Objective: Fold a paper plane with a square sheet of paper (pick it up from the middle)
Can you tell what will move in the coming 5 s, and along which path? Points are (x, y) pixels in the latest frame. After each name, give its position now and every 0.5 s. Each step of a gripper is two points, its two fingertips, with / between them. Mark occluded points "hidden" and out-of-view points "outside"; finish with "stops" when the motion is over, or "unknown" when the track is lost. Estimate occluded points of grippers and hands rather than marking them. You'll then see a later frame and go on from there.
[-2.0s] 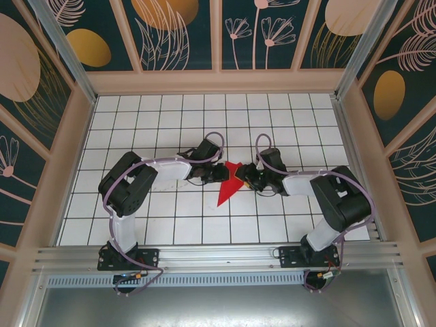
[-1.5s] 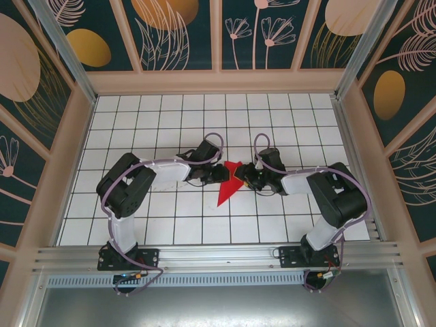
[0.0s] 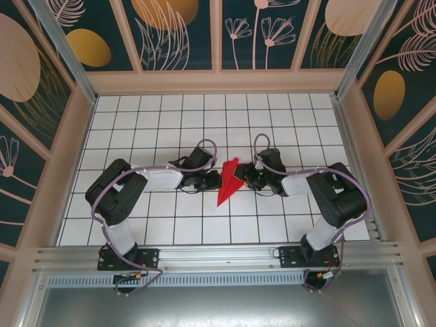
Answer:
red folded paper: (230, 179) (230, 179) (230, 175) (230, 172) (231, 170) (235, 171) (241, 172) (232, 176) (218, 177) (215, 177) (215, 177)
robot's left gripper: (218, 185)/(221, 184) (218, 185)/(221, 185) (218, 185)/(221, 185) (214, 174)/(218, 174) (213, 171)/(217, 171) (212, 171)/(217, 170) (193, 169)/(198, 168) (160, 172)/(171, 167) (153, 177)/(167, 170) (172, 181)/(190, 172) (190, 172)/(206, 161)
robot's right gripper: (234, 173)/(239, 178) (230, 172)/(236, 177) (228, 172)/(231, 175) (229, 167)/(231, 168) (233, 165)/(234, 166) (234, 166)/(235, 167) (248, 163)/(250, 164) (241, 171)/(242, 171) (195, 168)/(212, 167) (232, 162)/(236, 164) (220, 176)/(221, 177)

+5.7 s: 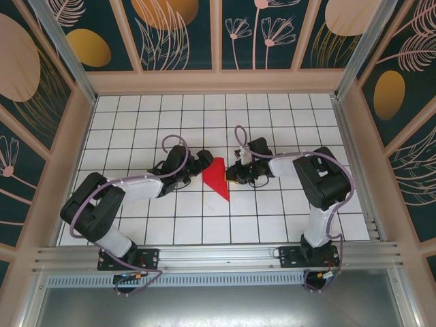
robot's left gripper: (195, 170)/(210, 158) (199, 172)/(214, 160) (201, 172)/(215, 160) (206, 171)/(216, 161) (207, 166)/(213, 160) (211, 164)/(212, 164) stops
robot's right gripper: (225, 179)/(227, 179) (225, 179)/(227, 180) (225, 179)/(228, 180) (225, 179)/(228, 180) (225, 178)/(228, 179) (226, 175)/(230, 176) (221, 177)/(229, 174) (217, 187)/(225, 181) (222, 187)/(228, 182) stops

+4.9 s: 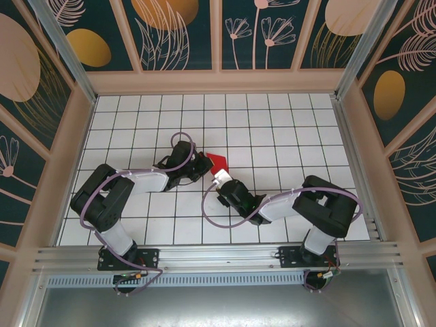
robot's left gripper: (212, 165)/(212, 164) (207, 168)/(212, 163) (188, 162)/(200, 151) (189, 169)/(201, 158) (191, 169)/(203, 158) (195, 169)/(206, 159) (201, 168)/(213, 157) (203, 173)/(214, 160) (202, 174)/(207, 168) (205, 171)/(205, 170) (206, 169)/(206, 168)

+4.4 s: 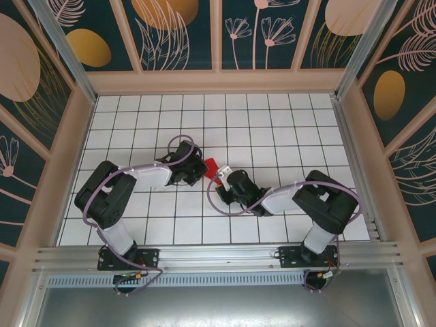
robot's left gripper: (205, 171)/(205, 171) (206, 169)/(206, 168) (206, 169)/(207, 169) (200, 171)/(206, 165) (186, 166)/(197, 155) (190, 169)/(201, 159) (202, 169)/(209, 163) (212, 167)/(218, 160) (212, 171)/(218, 164) stops

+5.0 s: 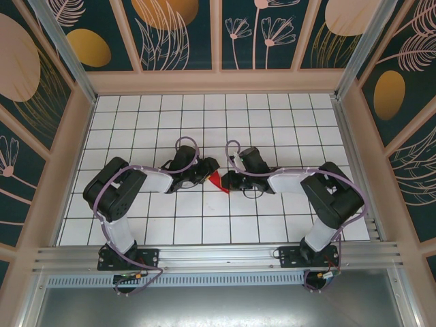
robot's right gripper: (221, 183)/(222, 183) (221, 189)/(222, 189) (221, 192)/(222, 191) (224, 196)/(225, 196) (225, 196)/(226, 196) (226, 198)/(227, 198) (226, 199)/(226, 199) (226, 199)/(227, 199) (229, 202)/(230, 202) (233, 199)/(234, 199) (218, 187)/(219, 187)

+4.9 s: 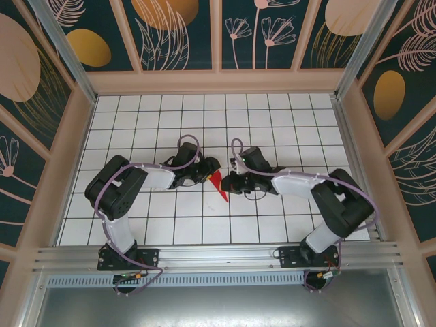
robot's right gripper: (221, 188)/(221, 188) (220, 197)/(221, 197) (223, 201)/(224, 201) (218, 182)/(218, 182) (223, 192)/(224, 193) (228, 193)/(229, 193) (216, 187)/(217, 187) (220, 196)/(220, 196) (226, 203)/(227, 204) (216, 184)/(216, 185) (219, 192)/(219, 192)

